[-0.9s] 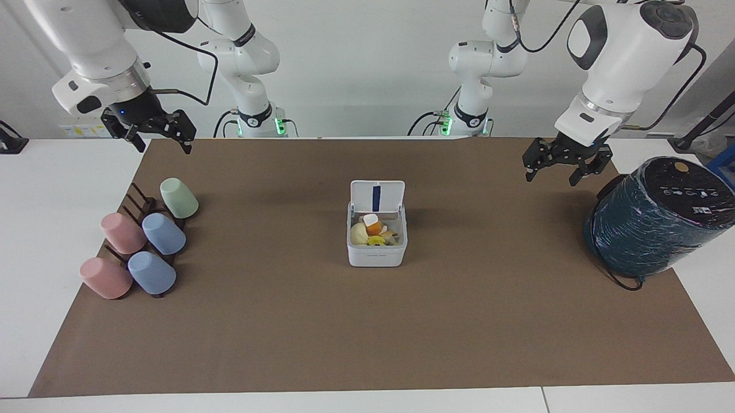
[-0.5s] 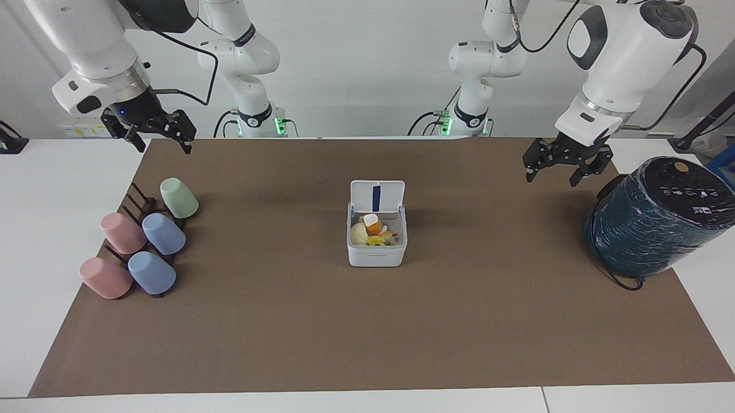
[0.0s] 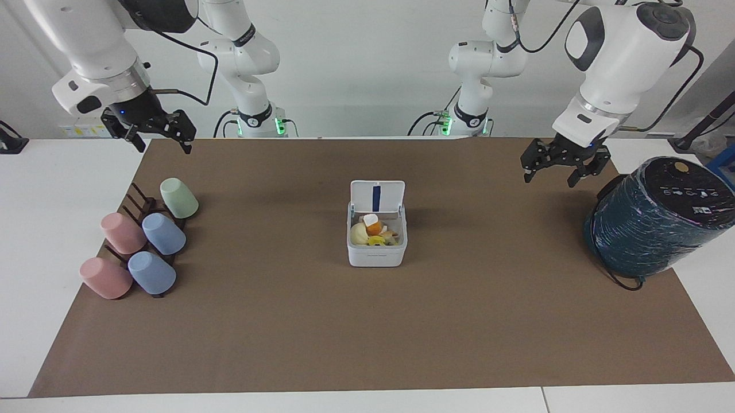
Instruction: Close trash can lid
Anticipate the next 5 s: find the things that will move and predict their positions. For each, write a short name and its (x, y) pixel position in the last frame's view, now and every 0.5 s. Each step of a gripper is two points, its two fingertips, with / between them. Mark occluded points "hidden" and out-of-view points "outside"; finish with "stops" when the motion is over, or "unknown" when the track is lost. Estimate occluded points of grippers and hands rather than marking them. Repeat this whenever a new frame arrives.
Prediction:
white trash can lid: (377, 196) (377, 196) (377, 196) (377, 196) (377, 196) (377, 200) (377, 211) (377, 222) stops
robot's left gripper: (530, 180)/(571, 183) (525, 179)/(565, 183) (504, 180)/(521, 182) (446, 167)/(447, 167) (404, 172)/(404, 172) (380, 194)/(381, 194) (378, 216)/(379, 216) (374, 237)/(374, 237) (373, 239)/(374, 239) (373, 240)/(374, 240) (392, 241)/(394, 241)

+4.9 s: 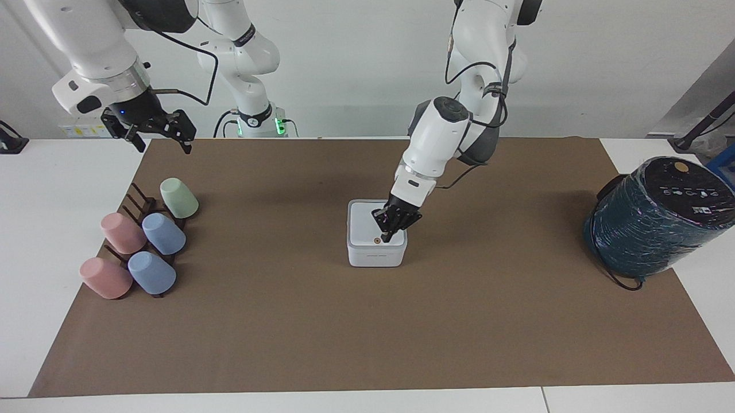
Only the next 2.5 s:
robot's left gripper: (383, 241)/(385, 241) (430, 230)/(432, 230) (503, 215)/(505, 215) (534, 173)/(540, 174) (532, 158)/(554, 161) (525, 160)/(567, 166)

